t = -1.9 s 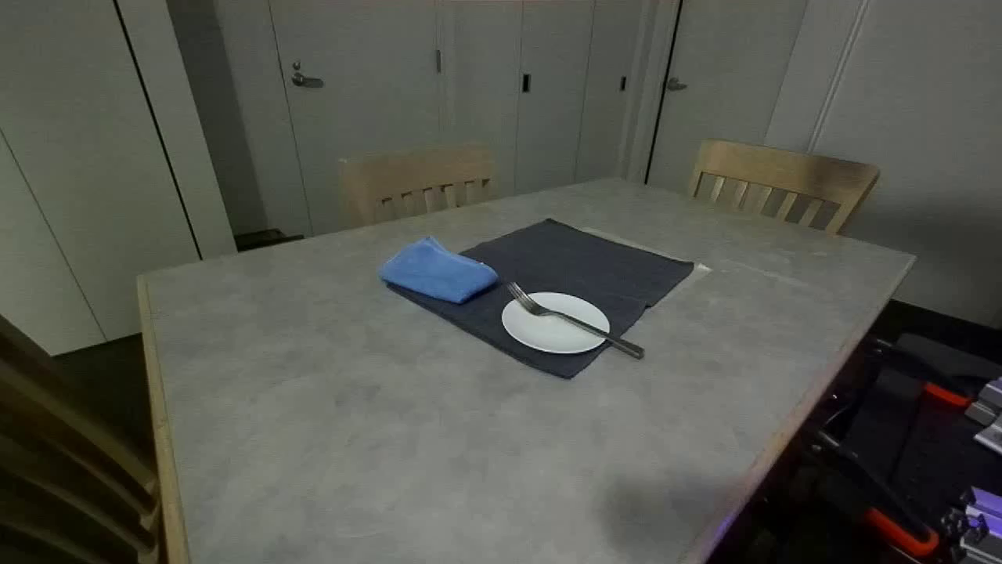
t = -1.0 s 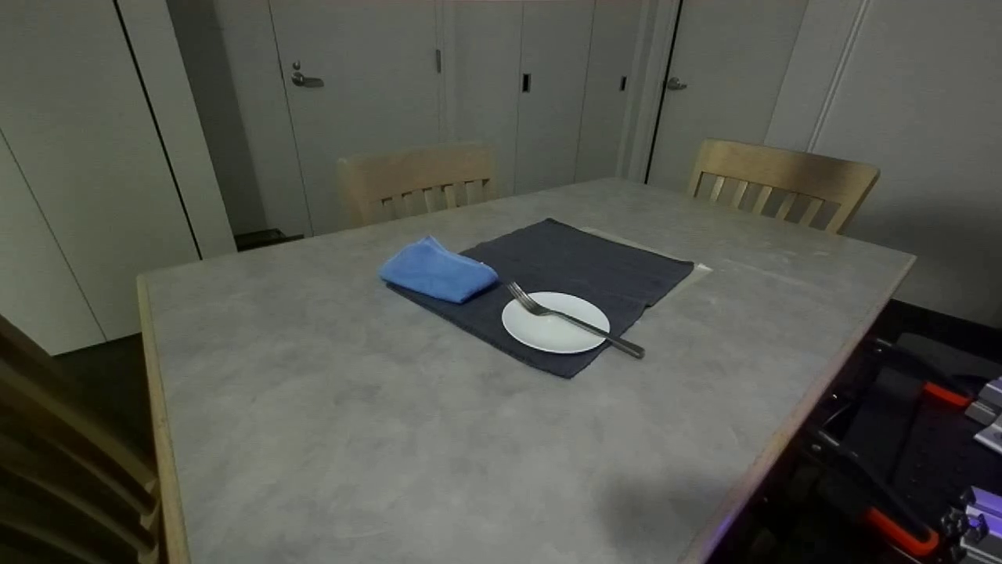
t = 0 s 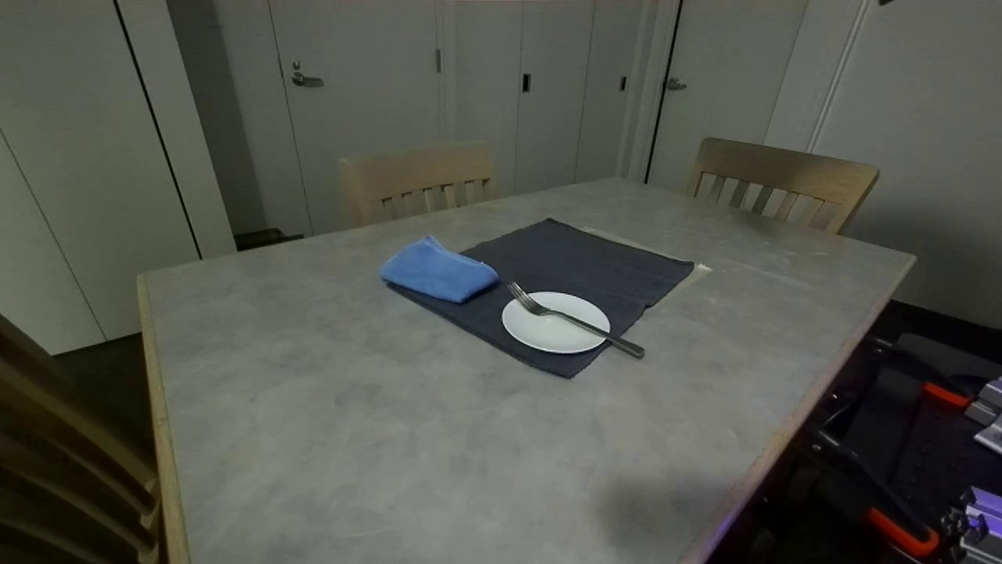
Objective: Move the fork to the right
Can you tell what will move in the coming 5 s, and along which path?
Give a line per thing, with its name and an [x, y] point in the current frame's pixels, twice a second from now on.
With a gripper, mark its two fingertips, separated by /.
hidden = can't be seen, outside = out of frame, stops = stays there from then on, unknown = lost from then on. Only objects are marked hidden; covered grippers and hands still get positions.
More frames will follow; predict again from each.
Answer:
gripper: outside [808, 22]/[806, 13] [749, 49]/[749, 46] [715, 65]/[707, 52] [688, 91]/[677, 82] [680, 112]/[660, 108] [655, 156]/[632, 157] [643, 165]/[620, 169] [622, 202]/[598, 208] [601, 235]/[577, 247] [601, 236]/[581, 253]

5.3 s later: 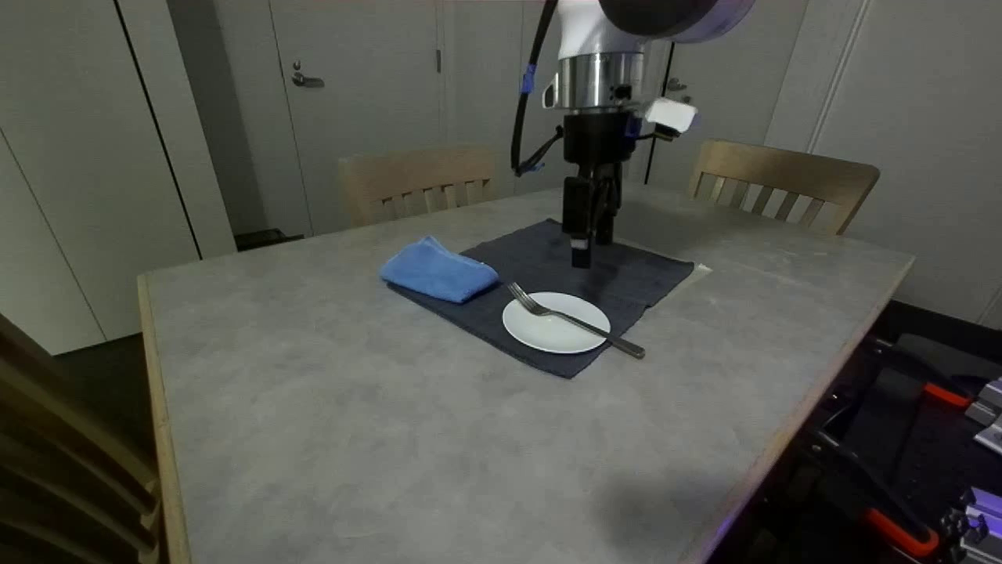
gripper: [601, 244]/[582, 265] [598, 270]/[583, 299] [587, 279]/[572, 309] [583, 289]/[565, 320] [570, 292]/[546, 324] [568, 290]/[543, 323] [570, 301]/[545, 334] [561, 307]/[543, 333] [549, 319]/[544, 326] [548, 320]/[546, 322] [561, 315]/[559, 318]

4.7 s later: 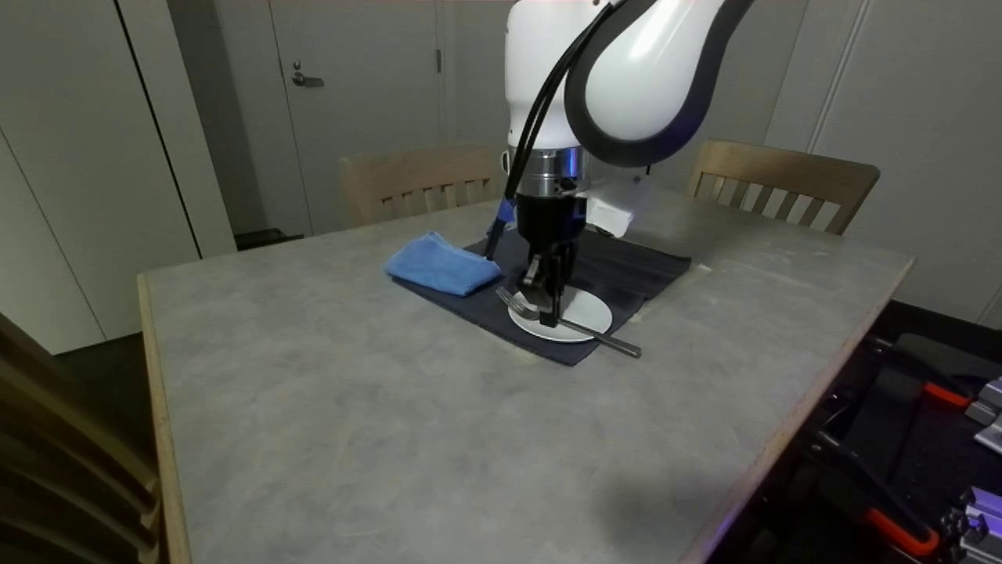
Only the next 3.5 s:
silver fork: [568, 324] [593, 315] [622, 305] [624, 284] [620, 240] [608, 219] [601, 254] [603, 266]
gripper: [549, 319]/[547, 322] [572, 312]/[570, 315] [604, 302]/[603, 305] [605, 278]/[603, 280] [603, 232]/[600, 234] [599, 214]/[597, 215] [589, 248]/[586, 250] [594, 263]/[590, 267]

